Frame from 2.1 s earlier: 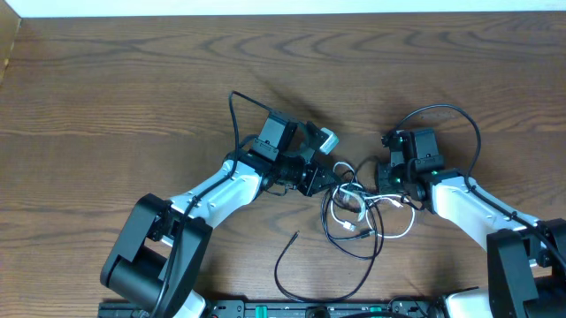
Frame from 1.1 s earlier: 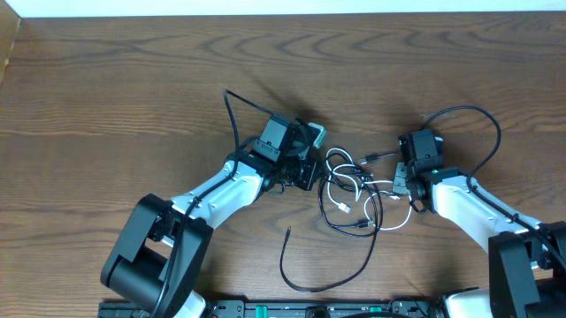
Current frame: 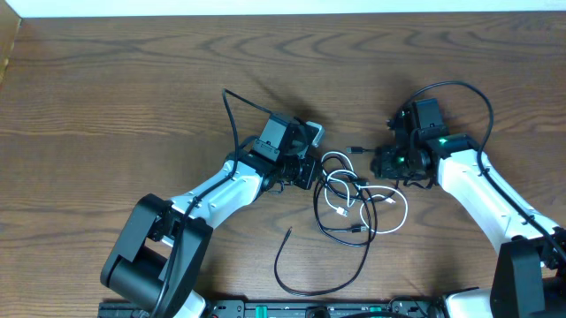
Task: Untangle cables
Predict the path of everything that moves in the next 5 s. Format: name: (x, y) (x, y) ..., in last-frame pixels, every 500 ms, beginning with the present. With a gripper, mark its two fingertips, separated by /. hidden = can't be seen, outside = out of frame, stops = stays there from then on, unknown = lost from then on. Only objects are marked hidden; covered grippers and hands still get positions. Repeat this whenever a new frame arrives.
black cable: (339, 222) (339, 222) (339, 222) (337, 220) (333, 214) (332, 212) stops
white cable: (362, 193) (362, 193) (362, 193) (364, 193) (360, 186) (363, 185) (368, 179) (376, 176) (373, 175) stops
robot's left gripper: (328, 164)/(329, 164) (328, 164)/(329, 164) (328, 164)/(329, 164) (327, 163)/(328, 164) (315, 158)/(316, 159) (314, 158)/(316, 158) (308, 156)/(310, 157) (304, 155)/(305, 155) stops
robot's right gripper: (373, 165)/(392, 166) (343, 174)/(358, 172) (334, 195)/(334, 195) (338, 172)/(338, 172) (342, 163)/(342, 163) (359, 157)/(359, 157) (412, 146)/(412, 146) (439, 152)/(439, 152) (414, 165)/(450, 166) (384, 164)/(402, 163) (368, 173)/(400, 168)

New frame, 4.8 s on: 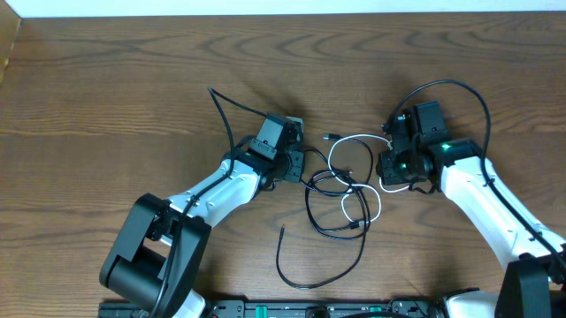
black cable: (330, 209) (330, 209) (330, 209) (330, 209) (330, 209) (323, 204) (316, 199) (310, 194) stops
white cable: (371, 174) (371, 174) (371, 174) (371, 172) (371, 170) (359, 162) (348, 155) (337, 148) stops
robot's left gripper: (303, 155)/(305, 155) (303, 155)/(305, 155) (303, 155)/(305, 155) (303, 155)/(305, 155) (303, 155)/(305, 155) (271, 148)/(272, 148) (236, 146)/(253, 145) (269, 153)/(292, 155) (290, 171)/(304, 172) (294, 168)/(305, 167) (289, 165)/(299, 163)
robot's right gripper: (379, 169)/(392, 167) (366, 171)/(387, 168) (362, 184)/(374, 182) (365, 191)/(376, 188) (373, 189)/(373, 189) (394, 175)/(394, 175) (428, 171)/(428, 171) (405, 168)/(432, 170) (358, 156)/(369, 153) (347, 166)/(355, 163) (343, 166)/(352, 162)

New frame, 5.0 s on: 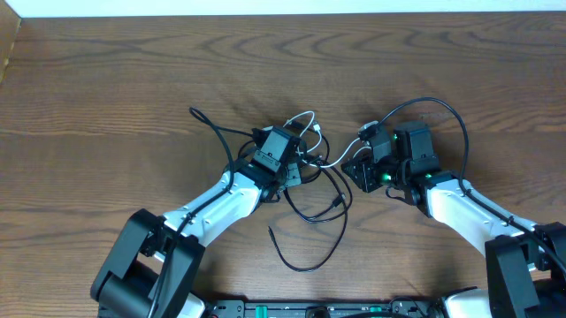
black cable: (310, 194) (317, 197) (322, 203) (322, 205) (327, 201) (341, 192) (329, 191) (320, 191) stops
white cable: (337, 148) (341, 149) (351, 154) (353, 154) (370, 149) (393, 148) (388, 146) (384, 144) stops
robot's left gripper: (289, 165)/(299, 163) (299, 170)/(301, 170) (320, 161)/(321, 162) (328, 161)/(329, 162) (338, 165)/(340, 166) (328, 159)/(329, 160) (266, 165)/(268, 165) (234, 159)/(235, 159) (233, 172)/(257, 168) (230, 178)/(272, 172) (230, 179)/(272, 172)
robot's right gripper: (343, 166)/(352, 162) (341, 166)/(352, 161) (337, 168)/(353, 160) (335, 169)/(352, 161) (354, 169)/(375, 163) (371, 165)/(396, 160) (370, 165)/(395, 160) (370, 164)/(396, 160) (347, 164)/(375, 157) (343, 175)/(379, 166) (343, 175)/(379, 166)

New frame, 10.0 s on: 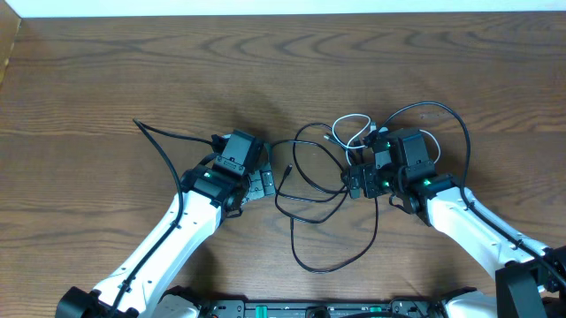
robot's left gripper: (230, 179)/(272, 172) (230, 179)/(272, 172) (230, 179)/(272, 172) (230, 179)/(272, 172) (230, 179)/(272, 172) (230, 177)/(273, 171) (236, 165)/(278, 158) (235, 166)/(277, 160) (235, 166)/(277, 159) (233, 171)/(275, 164) (233, 171)/(275, 164)

